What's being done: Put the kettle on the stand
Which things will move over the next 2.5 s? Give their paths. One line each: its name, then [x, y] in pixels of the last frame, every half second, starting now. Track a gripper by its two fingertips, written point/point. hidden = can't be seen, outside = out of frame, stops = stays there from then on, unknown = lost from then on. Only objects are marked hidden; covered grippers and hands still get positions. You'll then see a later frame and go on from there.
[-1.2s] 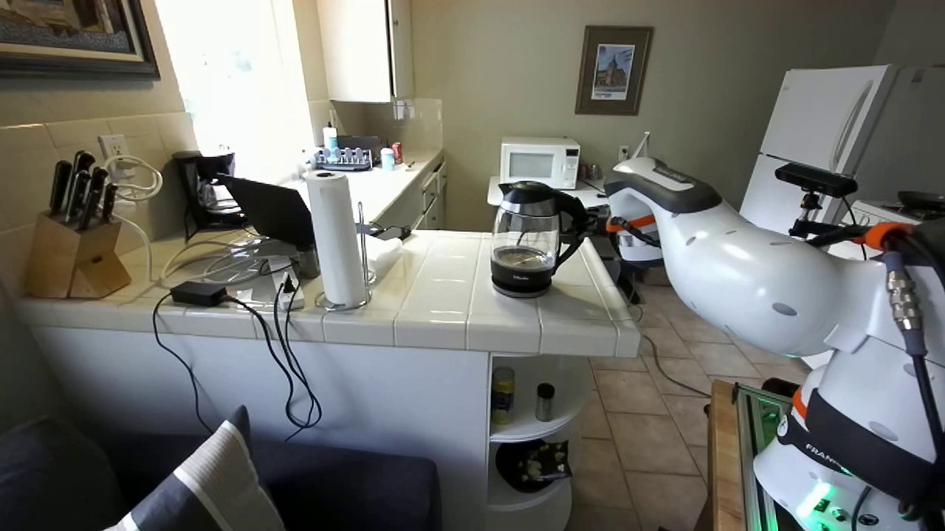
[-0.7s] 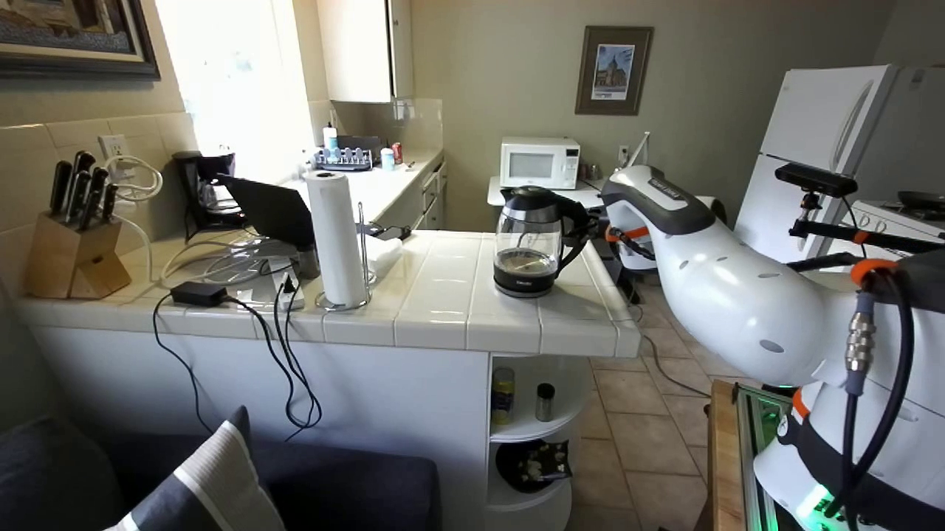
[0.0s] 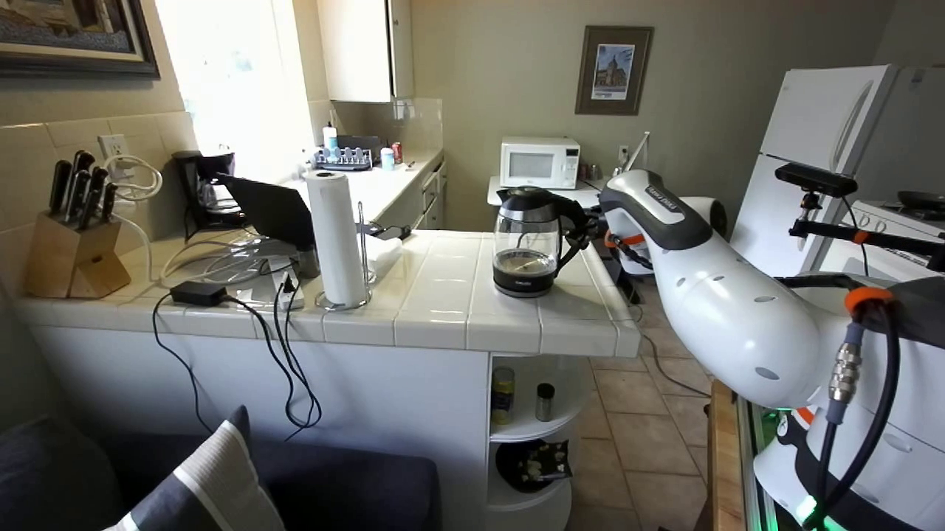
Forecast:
gripper: [571, 223]/[564, 232] [579, 219]/[562, 239] [563, 221]/[551, 241] [564, 224]/[555, 238] [571, 224]/[565, 230] [581, 215]/[575, 216]

